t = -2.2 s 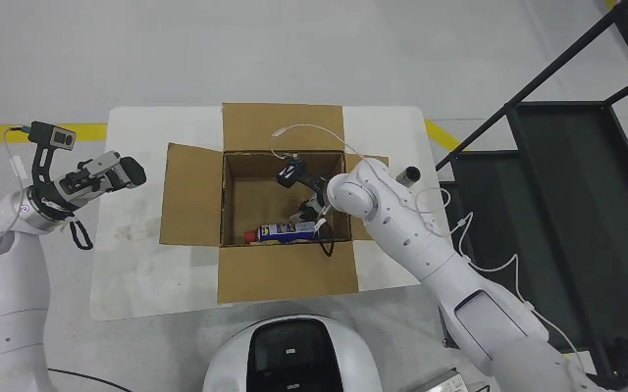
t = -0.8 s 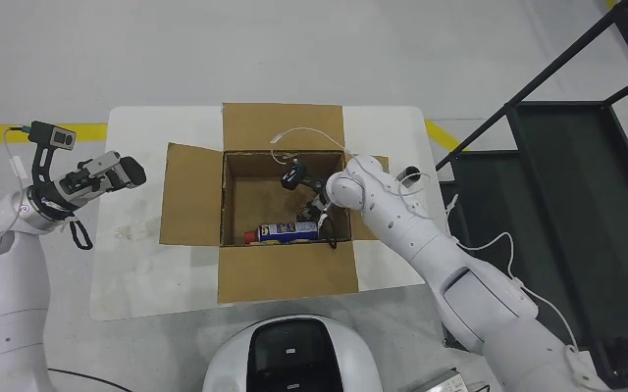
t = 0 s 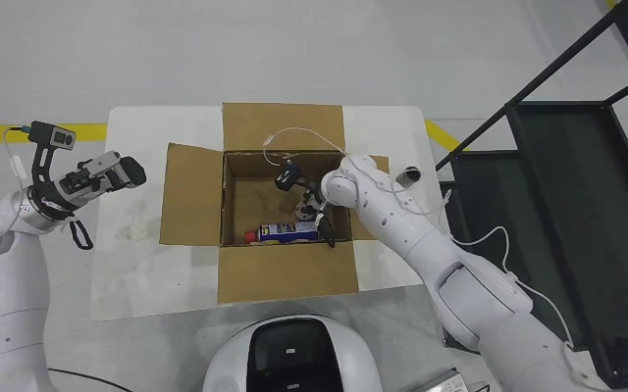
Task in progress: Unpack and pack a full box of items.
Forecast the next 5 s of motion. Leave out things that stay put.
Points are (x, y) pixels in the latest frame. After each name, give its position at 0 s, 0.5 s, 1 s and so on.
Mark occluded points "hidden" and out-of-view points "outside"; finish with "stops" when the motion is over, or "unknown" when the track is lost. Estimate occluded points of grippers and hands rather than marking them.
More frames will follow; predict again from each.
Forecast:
round metal flange: (305, 210) (305, 208) (305, 208) (305, 208) (305, 206) (303, 198) (305, 197) (306, 197) (308, 194) (339, 193) (394, 201)
robot's right gripper: (308, 205) (309, 202) (305, 206) (304, 207) (305, 205) (301, 198) (306, 199) (306, 199) (306, 199) (334, 194) (402, 204)

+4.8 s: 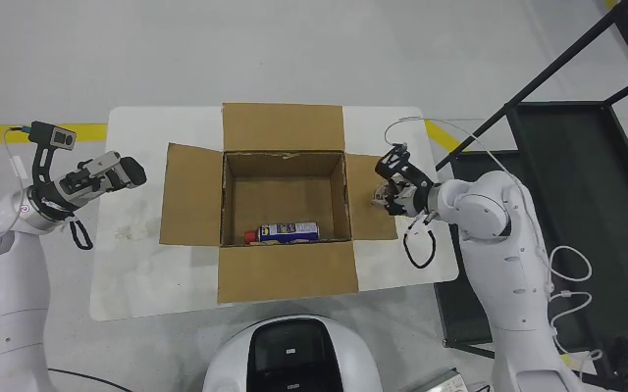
round metal flange: (383, 195) (410, 211) (411, 213) (410, 213) (410, 214) (410, 214) (410, 214) hidden hidden hidden (410, 214)
robot's right gripper: (382, 198) (409, 212) (411, 213) (408, 210) (421, 198) (411, 179) (328, 189) (319, 190) (291, 200) (289, 209) (287, 213)

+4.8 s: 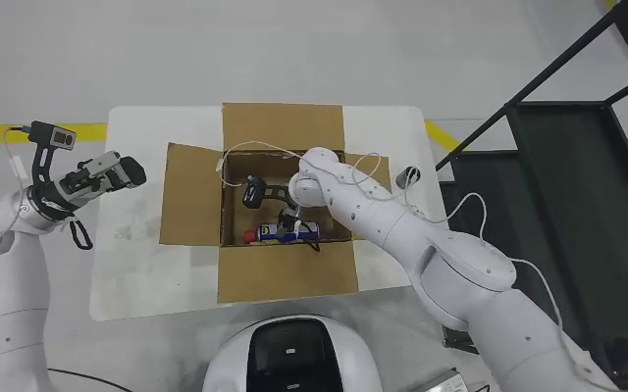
robot's right gripper: (287, 212) (288, 214) (283, 195) (282, 185) (288, 190) (289, 189) (289, 189) (287, 195) (286, 214) (285, 222) (285, 220)

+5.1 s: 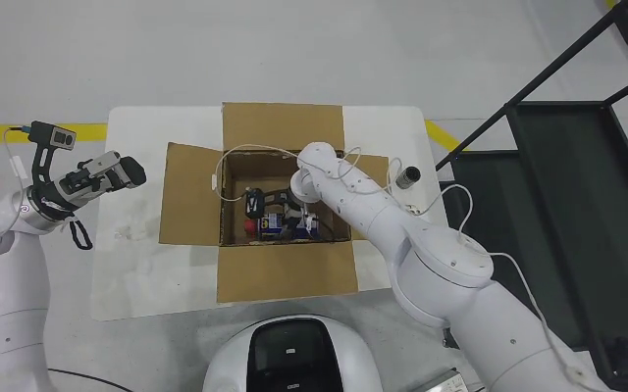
blue spray can with red cap: (283, 226) (285, 205) (285, 220) (285, 231) (285, 227) (286, 225) (286, 215) (277, 199) (284, 194) (289, 195) (289, 195)
robot's left gripper: (127, 163) (127, 163) (126, 163) (127, 163) (126, 163) (126, 163) (126, 163) (126, 163) (127, 163) (73, 144) (73, 144)
robot's right gripper: (285, 219) (287, 206) (285, 208) (283, 215) (284, 213) (286, 215) (284, 217) (272, 194) (282, 191) (289, 194) (289, 194)

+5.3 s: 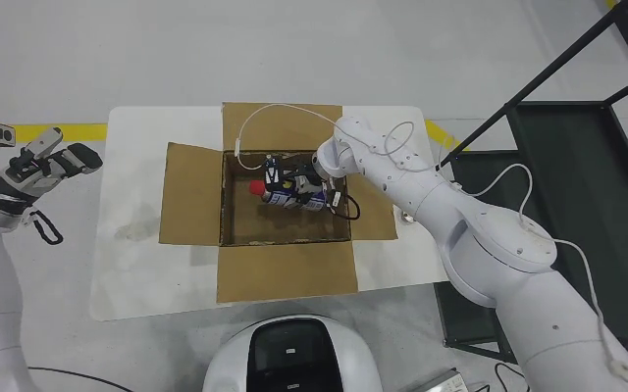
blue spray can with red cap: (289, 195) (283, 193) (298, 172) (324, 157) (359, 159) (399, 172) (440, 185) (440, 187) (455, 197) (451, 207) (447, 217)
robot's right gripper: (289, 194) (287, 194) (281, 175) (345, 159) (355, 162) (371, 154) (441, 190) (441, 193) (457, 200) (462, 224) (456, 225)

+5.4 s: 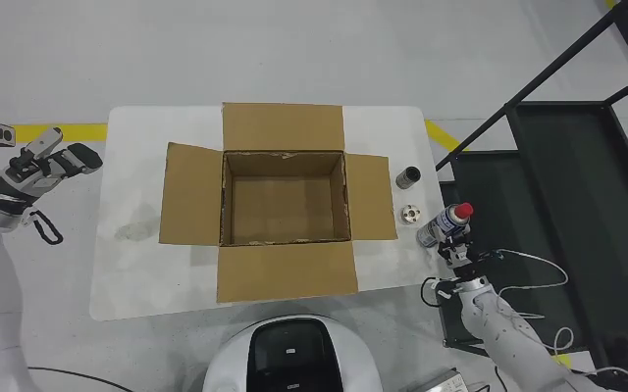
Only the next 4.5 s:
blue spray can with red cap: (444, 225) (439, 231) (438, 231) (438, 231) (443, 230) (455, 218) (426, 199) (410, 193) (374, 190) (328, 192)
robot's right gripper: (445, 227) (442, 232) (441, 251) (433, 236) (438, 235) (453, 222) (414, 204) (405, 199) (391, 195) (323, 208)

